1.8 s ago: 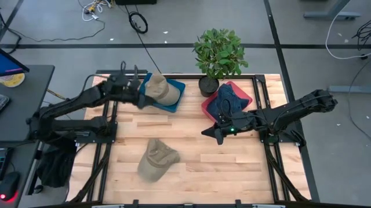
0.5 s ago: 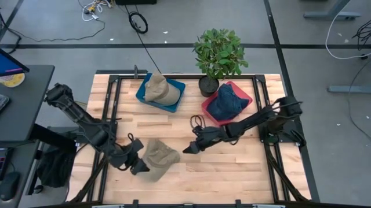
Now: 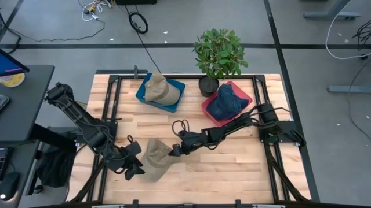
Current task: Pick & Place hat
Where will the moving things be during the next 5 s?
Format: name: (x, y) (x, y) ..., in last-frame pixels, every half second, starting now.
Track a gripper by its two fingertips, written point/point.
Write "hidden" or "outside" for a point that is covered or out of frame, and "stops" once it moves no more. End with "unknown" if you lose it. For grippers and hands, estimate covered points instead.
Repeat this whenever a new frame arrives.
tan baseball cap: (157, 160) (158, 160) (158, 159) (181, 159) (189, 167) (188, 173) (187, 173) (187, 173) (187, 172) (187, 171) (188, 169)
robot's left gripper: (142, 167)/(144, 174) (143, 166)/(145, 173) (146, 162)/(148, 168) (157, 153)/(158, 160) (172, 134)/(171, 143) (177, 132)/(172, 138) (185, 139)/(179, 143) (189, 150)/(183, 153) (184, 162)/(178, 162) (179, 164)/(177, 164) (177, 164)/(177, 164)
robot's right gripper: (169, 155)/(175, 153) (173, 158)/(178, 156) (171, 158)/(172, 158) (186, 157)/(186, 157) (191, 168)/(191, 168) (194, 175)/(194, 175) (193, 173)/(193, 173) (192, 173)/(192, 173) (193, 173)/(193, 173) stops

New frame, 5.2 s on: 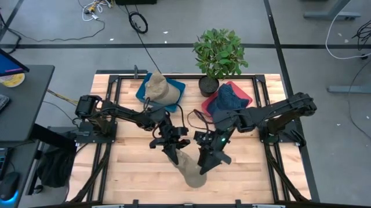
tan baseball cap: (189, 167) (192, 154) (195, 141) (190, 124) (181, 103) (170, 88) (163, 90) stops
robot's left gripper: (177, 164)/(177, 164) (180, 162)/(180, 162) (192, 142)/(192, 142) (192, 124)/(192, 124) (184, 95)/(184, 95) (174, 81)/(174, 81) (165, 79)/(165, 79) (165, 79)/(165, 79) (164, 81)/(164, 81) (159, 83)/(159, 83) (157, 85)/(157, 85)
robot's right gripper: (201, 175)/(198, 171) (218, 156)/(216, 149) (221, 145)/(222, 138) (220, 155)/(222, 149) (213, 159)/(213, 153) (210, 158)/(210, 152) (209, 156)/(210, 151) (209, 155)/(210, 150) (208, 152)/(208, 148) stops

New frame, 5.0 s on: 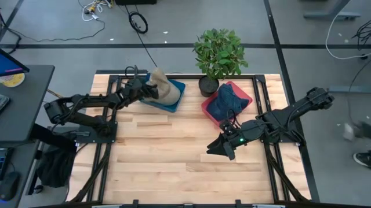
robot's left gripper: (157, 85)/(157, 85) (156, 86)/(156, 86) (157, 86)/(161, 87) (150, 84)/(156, 84) (144, 76)/(148, 77) (156, 97)/(156, 99) (153, 126)/(153, 126) (133, 118)/(132, 118) (119, 114)/(119, 114) (119, 115)/(119, 115) (128, 119)/(128, 119)
robot's right gripper: (207, 152)/(208, 147) (206, 151)/(207, 147) (206, 151)/(207, 147) (207, 152)/(207, 147) (207, 152)/(207, 147) (205, 148)/(206, 143) (204, 146)/(205, 141) (204, 146)/(205, 142) (205, 146)/(206, 142) (204, 144)/(206, 140) (204, 142)/(207, 140)

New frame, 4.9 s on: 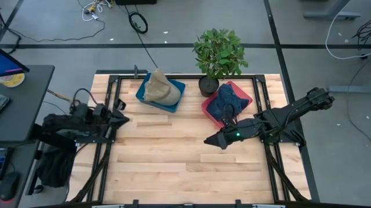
robot's left gripper: (129, 119)/(129, 119) (136, 120)/(136, 120) (144, 124)/(144, 124) stops
robot's right gripper: (204, 142)/(207, 139) (204, 141)/(207, 140) (205, 142)/(208, 140) (205, 143)/(208, 141) (209, 143)/(209, 143) (215, 134)/(215, 134) (234, 125)/(234, 125) (239, 123)/(239, 123) (245, 118)/(245, 118) (243, 117)/(243, 117) (248, 112)/(248, 112)

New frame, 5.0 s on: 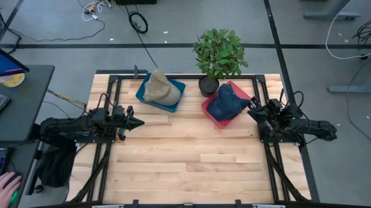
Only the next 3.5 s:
robot's right gripper: (248, 112)/(248, 112) (242, 114)/(242, 114) (235, 116)/(235, 116) (233, 122)/(233, 122) (232, 121)/(232, 121) stops

